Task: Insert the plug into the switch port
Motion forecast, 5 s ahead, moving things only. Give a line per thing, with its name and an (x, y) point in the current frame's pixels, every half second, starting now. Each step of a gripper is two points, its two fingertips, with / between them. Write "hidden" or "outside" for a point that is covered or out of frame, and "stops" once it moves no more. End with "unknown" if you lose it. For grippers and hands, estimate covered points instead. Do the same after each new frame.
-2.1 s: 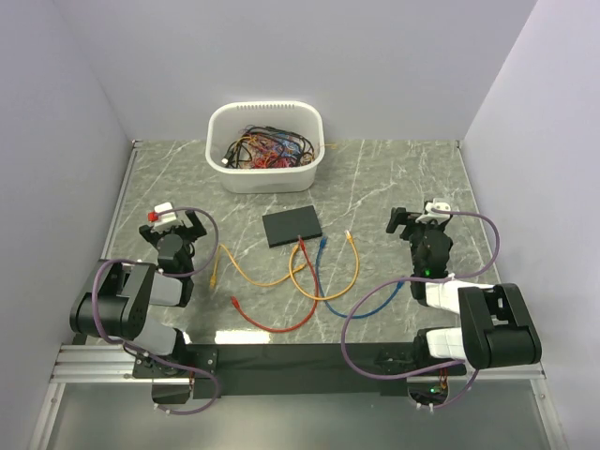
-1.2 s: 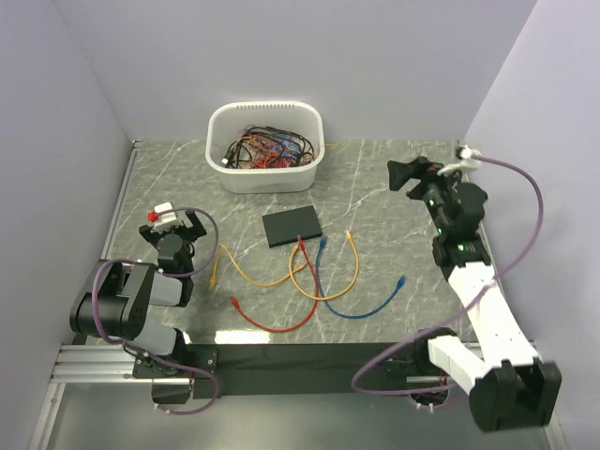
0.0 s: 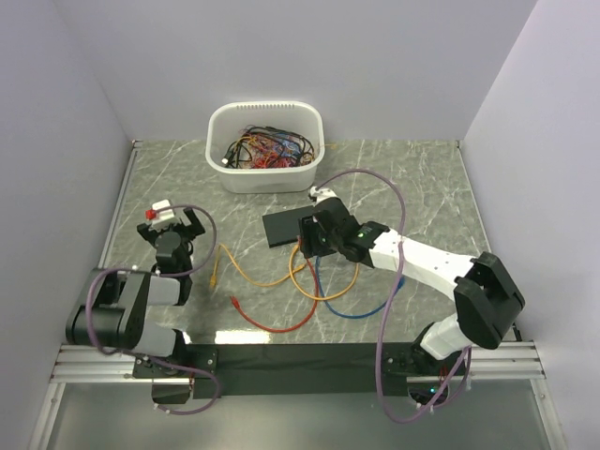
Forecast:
red ethernet cable: (286, 298) (286, 298) (286, 298) (286, 298) (288, 299) (283, 305) (286, 314) (292, 318) (295, 319) (301, 315) (308, 304)
yellow ethernet cable: (325, 273) (325, 273) (325, 273) (325, 273) (325, 272) (324, 270) (320, 277) (320, 277) (321, 280) (321, 284) (321, 285)
robot's left gripper: (159, 221)/(189, 210) (168, 188)/(193, 174) (172, 190)/(196, 175) (170, 190)/(194, 176) (177, 190)/(200, 178) (226, 194)/(238, 195) (253, 218)/(256, 225) (265, 225)/(268, 229) (274, 233)/(276, 236) (276, 230)/(276, 230) (271, 226)/(271, 226)
robot's right gripper: (302, 248)/(318, 244) (300, 256)/(309, 253) (301, 253)/(309, 250) (303, 250)/(306, 249) (304, 252)/(304, 252) (285, 248)/(285, 248) (276, 246)/(276, 246) (274, 251)/(274, 251) (274, 251)/(274, 251) (276, 249)/(276, 248) (280, 237)/(286, 232)

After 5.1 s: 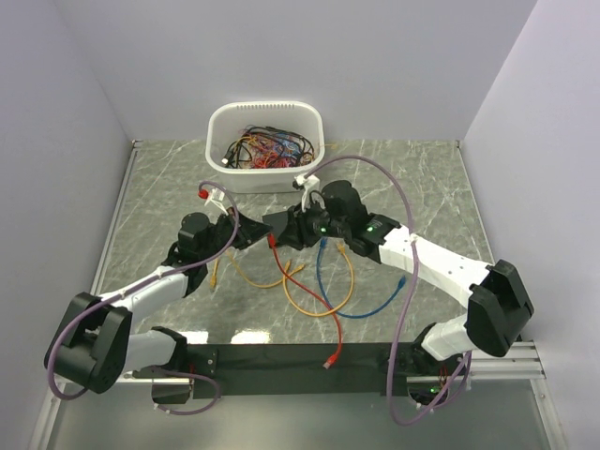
black network switch: (292, 226) (292, 226) (292, 226) (292, 226) (292, 226) (292, 226) (292, 226) (292, 226) (295, 229) (299, 235) (299, 238)
red ethernet cable: (310, 301) (311, 301) (311, 301) (312, 302) (316, 303) (336, 315) (342, 314) (336, 301) (336, 295) (339, 297) (341, 299)
blue ethernet cable: (349, 290) (349, 290) (349, 290) (351, 289) (354, 287) (358, 285) (361, 283) stops
robot's left gripper: (272, 227)/(272, 227) (272, 227)/(273, 227) (273, 227)/(273, 227) (273, 227)/(273, 227) (272, 227)/(272, 227) (268, 223)/(275, 219) (270, 208)/(278, 205) (270, 205)/(277, 203) (267, 211)/(274, 209) (271, 229)/(279, 226) (270, 229)/(285, 227)
robot's right gripper: (278, 240)/(284, 234) (271, 245)/(278, 241) (270, 242)/(276, 238) (271, 243)/(275, 241) (275, 242)/(275, 242) (299, 257)/(299, 257) (311, 264)/(311, 264) (306, 257)/(306, 257) (305, 259)/(305, 259) (310, 264)/(311, 264) (311, 264)/(311, 264)

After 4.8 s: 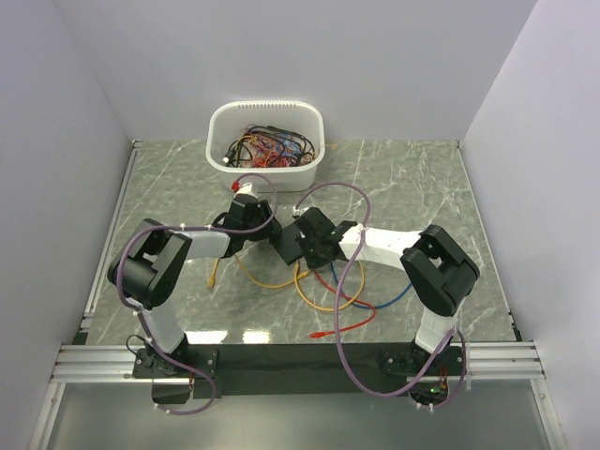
black network switch: (299, 238) (299, 238) (300, 237) (302, 237) (301, 235) (302, 234) (302, 236) (305, 240) (307, 246) stops
red ethernet cable: (341, 298) (341, 299) (340, 297) (341, 300) (344, 298) (346, 297) (349, 299) (356, 304) (365, 310) (368, 313) (368, 313)
yellow ethernet cable: (330, 283) (330, 283) (331, 283) (333, 283) (334, 279) (335, 276) (337, 276) (341, 278) (347, 283) stops
yellow ethernet cable: (252, 271) (254, 273) (254, 273) (254, 273) (254, 273) (254, 273) (254, 274) (257, 275) (261, 278) stops
blue ethernet cable: (363, 281) (363, 281) (363, 281) (365, 280) (366, 277) (368, 274) (370, 273) stops
robot's left gripper: (268, 230)/(280, 227) (278, 229)/(292, 229) (287, 228)/(298, 230) (290, 229)/(300, 232) (293, 229)/(303, 234) (288, 227)/(301, 233) (289, 229)/(304, 238) (289, 236)/(307, 246) (283, 219)/(302, 224) (270, 241)/(292, 238) (282, 262)/(303, 256)
robot's right gripper: (311, 264)/(311, 264) (310, 265)/(310, 265) (311, 263)/(311, 263) (313, 261)/(313, 261) (310, 261)/(310, 261) (310, 253)/(311, 253) (310, 255)/(311, 255) (303, 253)/(310, 249) (307, 231)/(317, 227) (324, 219)/(335, 218) (318, 228)/(328, 229)

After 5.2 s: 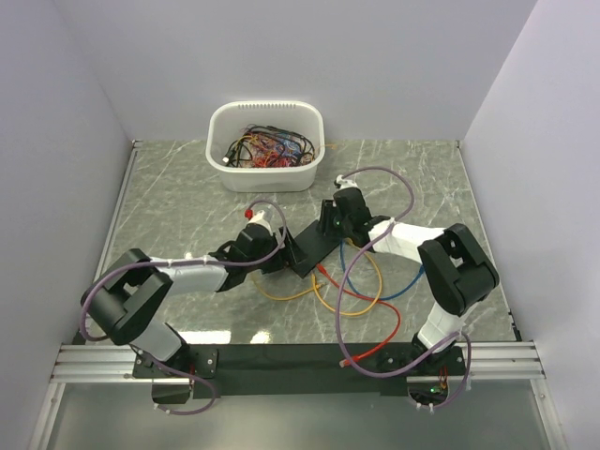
black network switch: (309, 248) (307, 245) (303, 241) (294, 233) (290, 232) stops
red ethernet cable: (368, 313) (359, 311) (347, 310) (326, 305) (310, 304) (305, 308) stops
yellow ethernet cable: (352, 284) (347, 282) (341, 280) (328, 275) (320, 277) (318, 280) (318, 280) (320, 279) (322, 277) (318, 272) (311, 268)
robot's left gripper: (285, 262)/(306, 255) (287, 258)/(308, 252) (277, 252)/(300, 245) (263, 237)/(287, 229) (260, 233)/(284, 224) (246, 222)/(269, 210) (224, 214)/(246, 201) (222, 218)/(244, 206) (222, 216)/(243, 204) (234, 212)/(252, 204) (257, 230)/(263, 229)
robot's right gripper: (318, 228)/(329, 229) (321, 227)/(332, 228) (312, 226)/(323, 227) (299, 217)/(309, 217) (290, 218)/(301, 217) (288, 242)/(298, 240) (279, 270)/(288, 268) (274, 271)/(283, 269) (277, 272)/(277, 272) (275, 269)/(275, 269) (274, 276)/(274, 276)

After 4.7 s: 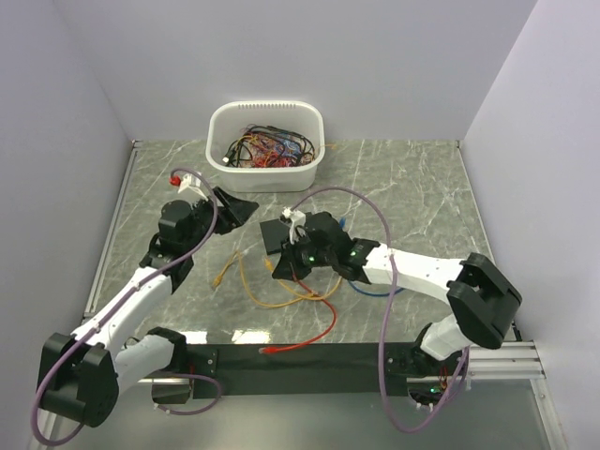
yellow ethernet cable: (313, 270) (310, 266) (309, 264) (310, 263) (311, 262) (311, 261) (308, 258) stops
robot's left gripper: (242, 210)/(256, 204) (264, 240)/(268, 240) (273, 243)/(277, 245) (277, 238)/(281, 240) (281, 244)/(284, 246) (280, 244)/(283, 246) (279, 246)/(279, 246) (269, 242)/(269, 242) stops
robot's right gripper: (273, 275)/(273, 275) (277, 270)/(277, 270) (281, 269)/(281, 269) (282, 268)/(282, 268) (283, 265)/(283, 265) (284, 263)/(284, 263) (284, 265)/(285, 264) (290, 250)/(299, 245) (275, 259)/(285, 253) (270, 257)/(278, 252) (270, 256)/(273, 254)

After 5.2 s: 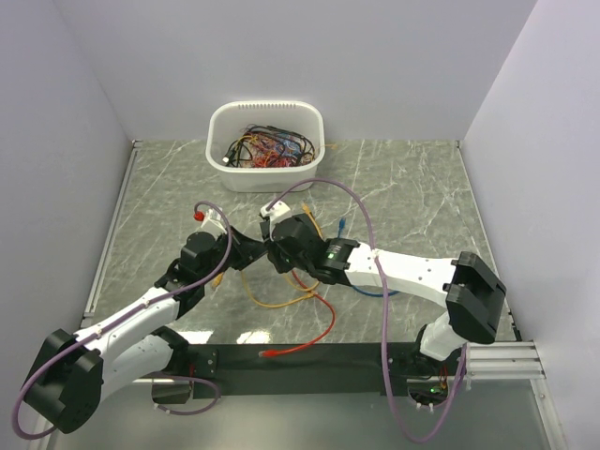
red ethernet cable: (307, 308) (307, 308) (307, 308) (307, 308) (307, 308) (309, 310) (314, 313) (318, 315) (320, 314) (323, 312) (324, 308)
yellow ethernet cable: (305, 256) (305, 257) (330, 264) (340, 267) (341, 267) (340, 265) stops
robot's left gripper: (269, 245)/(269, 245) (262, 249)/(273, 242) (257, 234)/(272, 226) (272, 216)/(287, 212) (280, 214)/(294, 212) (280, 218)/(293, 216) (279, 221)/(292, 219) (284, 221)/(295, 221) (286, 222)/(296, 224) (290, 223)/(298, 225) (294, 220)/(302, 224)
robot's right gripper: (271, 256)/(273, 254) (274, 256)/(276, 255) (303, 262)/(305, 261) (306, 265)/(307, 264) (303, 264)/(305, 263) (301, 257)/(303, 257) (301, 257)/(303, 257) (301, 257)/(303, 257) (302, 257)/(304, 257) (306, 256)/(308, 255) (307, 251)/(308, 250)

